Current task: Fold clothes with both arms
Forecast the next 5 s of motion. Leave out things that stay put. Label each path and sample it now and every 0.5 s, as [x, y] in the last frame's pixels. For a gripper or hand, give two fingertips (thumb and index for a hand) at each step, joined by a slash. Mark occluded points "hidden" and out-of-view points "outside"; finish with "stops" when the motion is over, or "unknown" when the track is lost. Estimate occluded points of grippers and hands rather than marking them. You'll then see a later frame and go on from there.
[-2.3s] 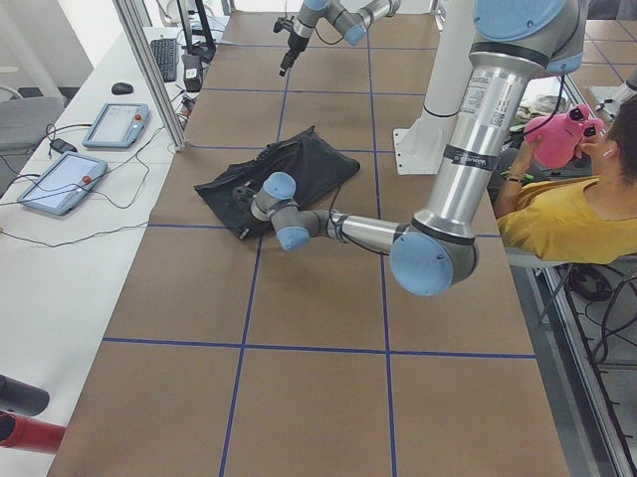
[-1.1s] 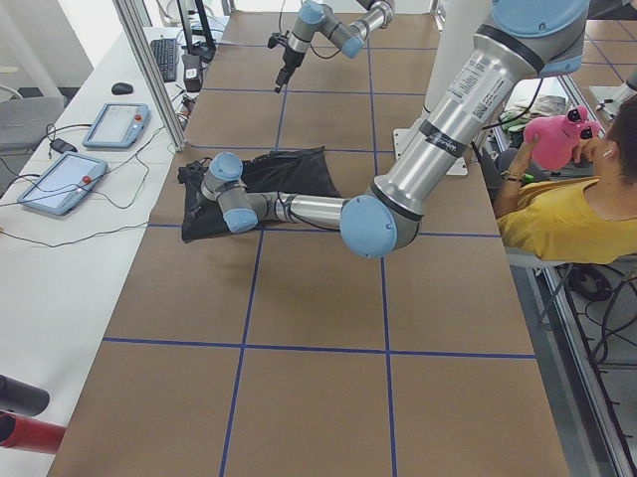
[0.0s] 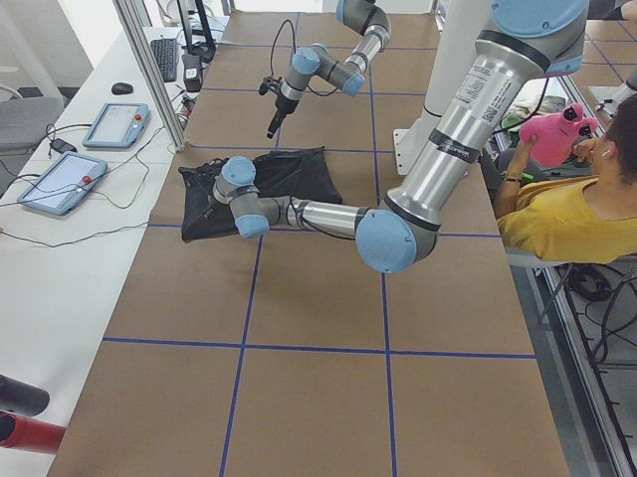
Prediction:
hand on the right: [574, 151]/[581, 140] [573, 150]/[580, 139] [575, 143]/[584, 131] [579, 133]/[590, 119] [576, 140]/[584, 126] [571, 153]/[572, 140] [572, 152]/[575, 138] [573, 148]/[582, 133] [575, 145]/[587, 129] [579, 148]/[585, 133] [584, 150]/[583, 138]
robot's right gripper: [269, 136]/[276, 126] [261, 151]/[267, 139] [257, 155]/[261, 147] [258, 160]/[261, 151] [261, 162]/[261, 153] [263, 164]/[263, 157] [260, 159]/[260, 159] [257, 155]/[257, 155] [264, 149]/[264, 149] [261, 150]/[261, 140] [256, 155]/[259, 139]

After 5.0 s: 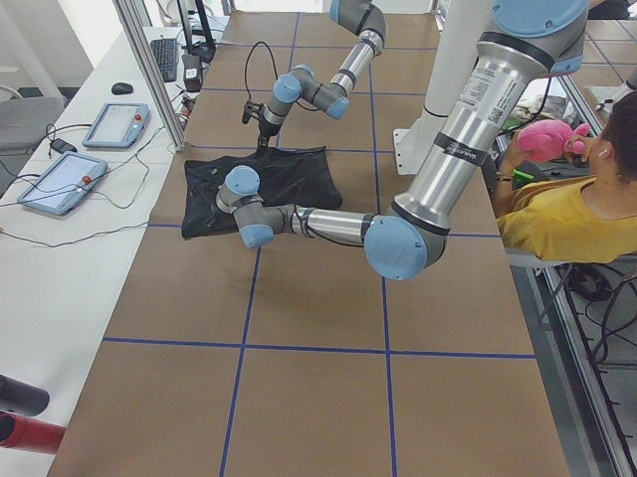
pink plush toy: [548, 140] [549, 137] [551, 134] [552, 132] [554, 133] [557, 135] [554, 140] [551, 146] [556, 145] [563, 143] [564, 139]
hand on the left: [530, 152]/[519, 133] [530, 152]/[519, 133] [530, 151]/[519, 132] [530, 151]/[519, 132] [534, 153]/[521, 133] [537, 154]/[523, 133] [538, 149]/[526, 135] [538, 144]/[528, 138] [536, 142]/[529, 135] [542, 145]/[538, 136] [546, 148]/[540, 136]
hand on the right: [584, 150]/[583, 138] [581, 147]/[584, 135] [577, 144]/[584, 132] [575, 143]/[584, 131] [575, 147]/[584, 135] [576, 150]/[584, 139] [574, 151]/[580, 141] [572, 152]/[574, 143] [574, 145]/[572, 136] [583, 135]/[585, 121] [587, 130]/[591, 113]
robot's left gripper: [206, 230]/[223, 212] [207, 233]/[224, 214] [208, 237]/[225, 218] [210, 239]/[227, 220] [211, 238]/[228, 219] [211, 236]/[228, 217] [212, 235]/[229, 216] [215, 224]/[230, 203] [246, 206]/[256, 183] [295, 201]/[300, 177] [325, 205]/[328, 182]
robot's right gripper: [256, 157]/[259, 141] [260, 168]/[263, 155] [261, 173]/[262, 164] [260, 169]/[260, 169] [255, 164]/[255, 164] [265, 154]/[265, 154] [270, 146]/[270, 146] [263, 140]/[264, 131] [269, 140]/[273, 127] [284, 140]/[290, 129] [285, 137]/[291, 127]

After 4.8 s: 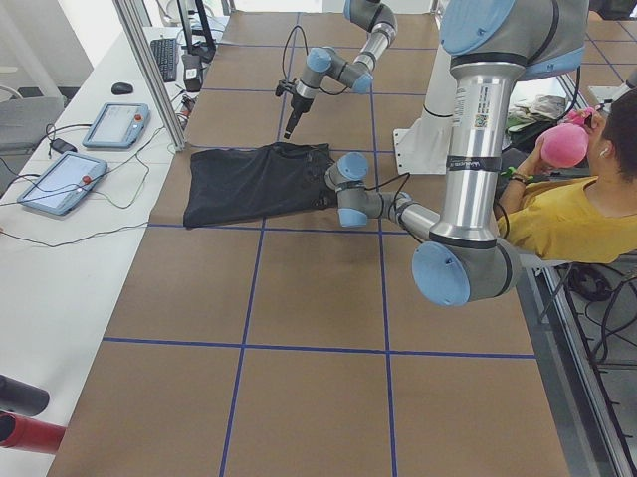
black shirt: [261, 183] [261, 183] [261, 183] [260, 182] [260, 182] [260, 182] [260, 182] [261, 181] [261, 180] [271, 172] [288, 158]
pink plush toy: [566, 142] [562, 136] [560, 134] [560, 135] [560, 135] [559, 133] [557, 131] [559, 130] [560, 128] [555, 127] [546, 126]
hand on the left: [545, 147]/[543, 136] [546, 150]/[535, 136] [546, 151]/[533, 136] [545, 150]/[535, 136] [545, 150]/[537, 136] [544, 152]/[535, 136] [543, 154]/[532, 135] [542, 151]/[534, 134] [541, 148]/[536, 134] [540, 147]/[531, 133] [539, 147]/[520, 132]
hand on the right: [588, 129]/[591, 113] [586, 131]/[591, 113] [585, 132]/[591, 114] [583, 133]/[590, 116] [582, 134]/[589, 118] [580, 132]/[589, 117] [578, 129]/[588, 115] [581, 130]/[588, 115] [583, 130]/[588, 115] [581, 129]/[588, 115] [575, 128]/[587, 115]
robot's left gripper: [316, 202]/[319, 179] [328, 206]/[329, 184] [329, 203]/[329, 186] [331, 200]/[331, 188] [331, 192]/[331, 191] [331, 190]/[331, 189] [331, 188]/[331, 187] [331, 188]/[331, 187] [331, 187]/[331, 186] [333, 180]/[333, 179] [335, 175]/[335, 174]
robot's right gripper: [286, 138]/[291, 127] [285, 137]/[291, 126] [285, 136]/[290, 126] [285, 137]/[291, 126] [287, 140]/[293, 130] [287, 149]/[296, 139] [288, 156]/[296, 146] [290, 157]/[295, 152] [293, 154]/[293, 154] [304, 142]/[304, 141] [336, 129]/[336, 128]

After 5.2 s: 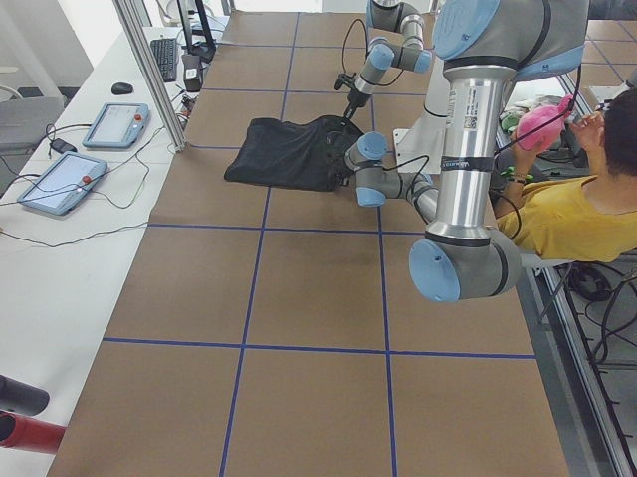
black shirt: [295, 153] [296, 152] [294, 151] [291, 150] [282, 149] [272, 148] [265, 147] [263, 148] stops
pink plush toy: [542, 126] [548, 126] [554, 130] [562, 135] [562, 138] [562, 142] [563, 143] [567, 137] [570, 134] [567, 136] [565, 137]
hand on the left: [538, 147]/[517, 131] [544, 149]/[523, 133] [546, 150]/[527, 134] [546, 150]/[530, 133] [546, 154]/[533, 136] [545, 159]/[536, 140] [547, 161]/[540, 141] [555, 158]/[546, 135] [559, 157]/[550, 132] [557, 159]/[548, 136] [554, 162]/[547, 139]
hand on the right: [572, 127]/[587, 115] [575, 132]/[576, 118] [581, 134]/[581, 119] [588, 134]/[597, 119] [586, 134]/[592, 119] [585, 134]/[586, 118] [584, 133]/[584, 116] [589, 128]/[591, 111] [591, 126]/[595, 109] [589, 130]/[595, 113] [588, 134]/[594, 118]
robot's left gripper: [337, 174]/[337, 173] [348, 167]/[348, 166] [358, 156]/[358, 155] [346, 142]/[346, 141] [310, 132]/[310, 131] [269, 133]/[269, 132] [248, 146]/[248, 146] [242, 157]/[242, 156] [240, 160]/[240, 159] [237, 156]/[243, 139] [236, 165]/[247, 147]
robot's right gripper: [340, 128]/[340, 127] [342, 128]/[343, 128] [339, 126]/[339, 126] [328, 119]/[328, 119] [312, 110]/[312, 110] [286, 110]/[287, 110] [264, 114]/[264, 114] [254, 119]/[255, 118] [249, 114]/[250, 113] [240, 109]/[247, 104] [251, 125]/[261, 114]

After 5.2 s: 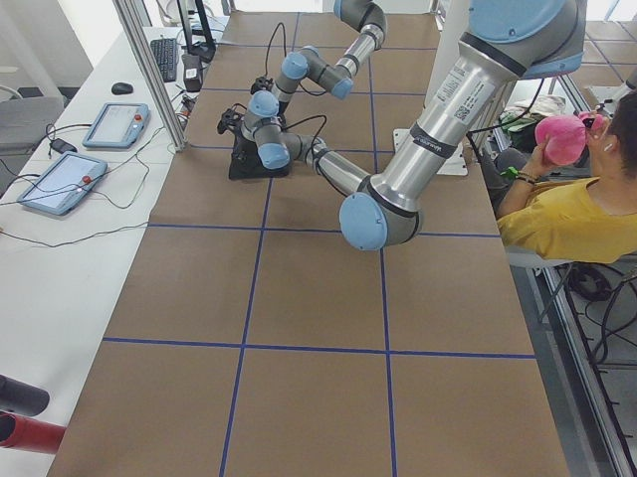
pink plush toy: [564, 138] [565, 132] [564, 131] [562, 136] [562, 134] [561, 131] [561, 128] [560, 124] [558, 129] [554, 138] [552, 144]
hand on the left: [553, 163]/[546, 140] [555, 152]/[546, 133] [553, 150]/[547, 129] [547, 157]/[547, 131] [547, 151]/[542, 136] [547, 148]/[539, 139] [544, 151]/[538, 139] [541, 153]/[538, 139] [539, 152]/[536, 138] stops
robot's left gripper: [236, 167]/[247, 149] [236, 168]/[247, 149] [237, 168]/[248, 149] [241, 168]/[252, 149] [243, 168]/[254, 149] [245, 168]/[256, 149] [252, 172]/[265, 154] [239, 197]/[257, 182] [235, 249]/[255, 229] [251, 287]/[269, 261] [272, 315]/[288, 287]
robot's right gripper: [259, 133]/[267, 124] [272, 137]/[272, 136] [265, 132]/[265, 132] [244, 127]/[244, 127] [221, 119]/[221, 119] [213, 109]/[215, 107] [222, 95]/[229, 86] [266, 61]/[269, 49] [303, 30]/[301, 19] [330, 10]/[326, 1] [344, 5]/outside

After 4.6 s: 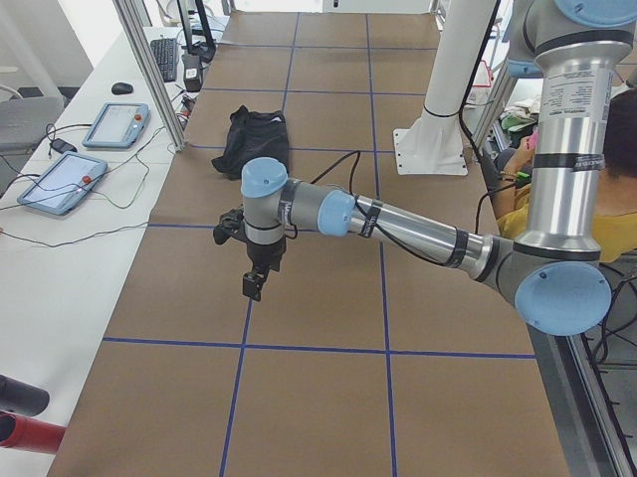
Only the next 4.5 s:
pink plush toy: [553, 141] [551, 146] [549, 150] [543, 157] [536, 164] [534, 165] [533, 166] [532, 166] [529, 167] [527, 168]
hand on the left: [538, 149]/[532, 136] [539, 153]/[532, 137] [540, 156]/[532, 138] [535, 154]/[529, 137] [527, 149]/[526, 135] [525, 149]/[523, 135] [523, 150]/[520, 134] [521, 150]/[517, 133] [518, 149]/[515, 134] [515, 148]/[513, 134]
hand on the right: outside outside outside outside [550, 163]/[546, 147] [548, 164]/[544, 148] [545, 166]/[542, 149] [542, 167]/[540, 150] [537, 169]/[536, 150] [532, 171]/[532, 150]
robot's left gripper: [257, 298]/[275, 271] [274, 317]/[289, 288] [287, 327]/[300, 295] [304, 335]/[316, 302] [310, 340]/[320, 305] stops

